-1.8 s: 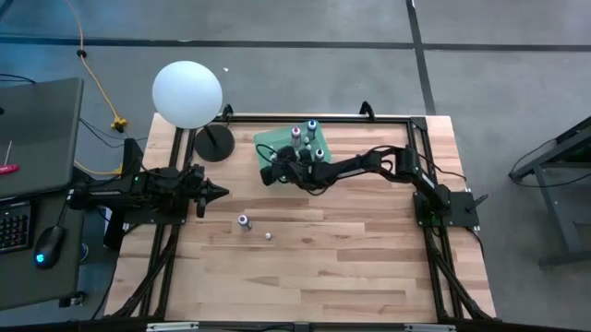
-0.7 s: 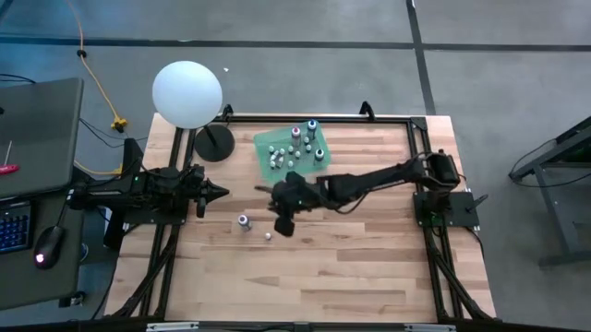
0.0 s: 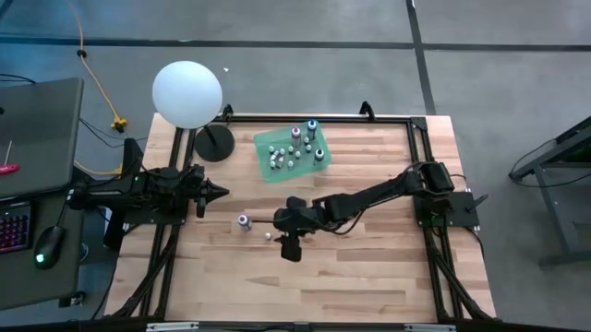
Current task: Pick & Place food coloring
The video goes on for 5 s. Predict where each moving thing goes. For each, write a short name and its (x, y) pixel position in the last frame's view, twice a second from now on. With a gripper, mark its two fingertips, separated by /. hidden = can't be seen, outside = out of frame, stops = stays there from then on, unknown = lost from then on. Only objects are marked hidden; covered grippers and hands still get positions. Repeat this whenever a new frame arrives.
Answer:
right gripper: (273, 240)/(275, 222) (264, 231)/(266, 214) (262, 239)/(261, 223) (263, 243)/(262, 227) (265, 243)/(264, 229) (267, 241)/(266, 231) (267, 239)/(266, 232) (265, 231)/(265, 225) (261, 208)/(262, 201) (259, 184)/(261, 177) (266, 157)/(269, 151)

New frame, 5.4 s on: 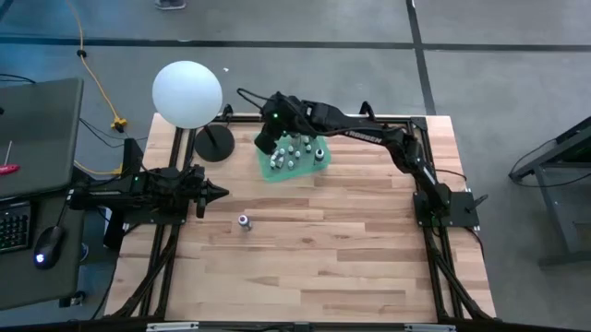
right gripper: (272, 135)/(276, 129) (277, 150)/(281, 145) (276, 165)/(280, 160) (276, 168)/(279, 163) (275, 172)/(279, 167) (275, 175)/(278, 169) (275, 176)/(279, 170) (273, 177)/(279, 169) (270, 165)/(275, 157) (253, 193)/(258, 178) (261, 231)/(264, 212)

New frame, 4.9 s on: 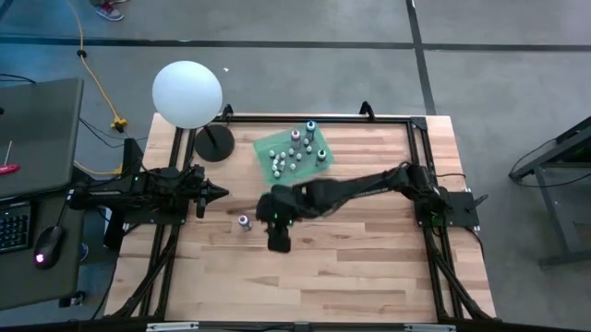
right gripper: (264, 231)/(267, 212) (249, 231)/(250, 212) (247, 225)/(247, 211) (254, 228)/(254, 213) (256, 229)/(258, 214) (254, 226)/(256, 213) (249, 221)/(251, 208) (247, 223)/(247, 210) (245, 226)/(246, 214) (241, 225)/(243, 212) (234, 226)/(236, 213)

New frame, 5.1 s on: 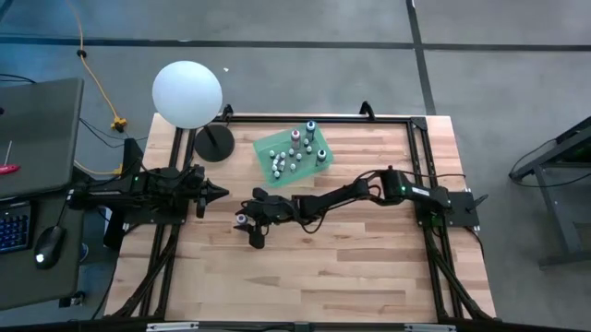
large purple food coloring bottle: (243, 221) (243, 221) (244, 220) (246, 215) (254, 193) (265, 154) (278, 143) hidden hidden hidden hidden
right gripper: (233, 227)/(235, 214) (233, 227)/(235, 214) (234, 224)/(236, 214) (237, 219)/(239, 210) (244, 196)/(248, 187) (255, 154)/(261, 146) (271, 143)/(277, 135) (276, 149)/(282, 141) (275, 159)/(281, 151) (276, 167)/(281, 159) (278, 170)/(283, 162)

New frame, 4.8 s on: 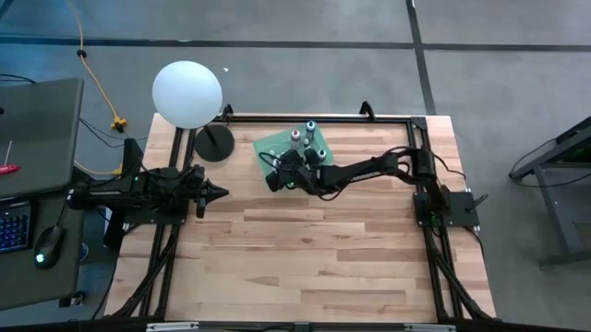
right gripper: (277, 170)/(283, 161) (278, 170)/(284, 162) (279, 170)/(285, 162) (280, 172)/(286, 163) (280, 175)/(286, 164) (278, 172)/(286, 159) (276, 167)/(286, 153) (297, 164)/(306, 150) (333, 162)/(340, 148) (368, 160)/(373, 148) (380, 165)/(382, 158)

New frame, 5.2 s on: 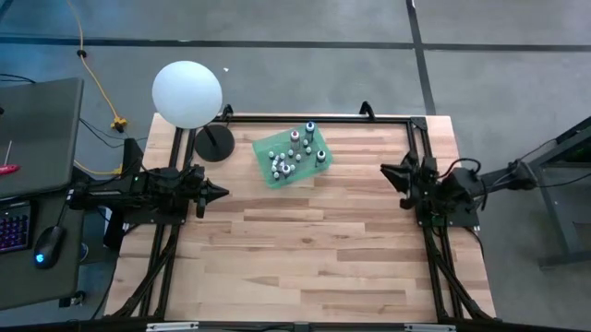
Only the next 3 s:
right gripper: (380, 169)/(380, 164) (374, 178)/(375, 176) (369, 183)/(369, 182) (366, 195)/(366, 193) (366, 201)/(366, 199) stops

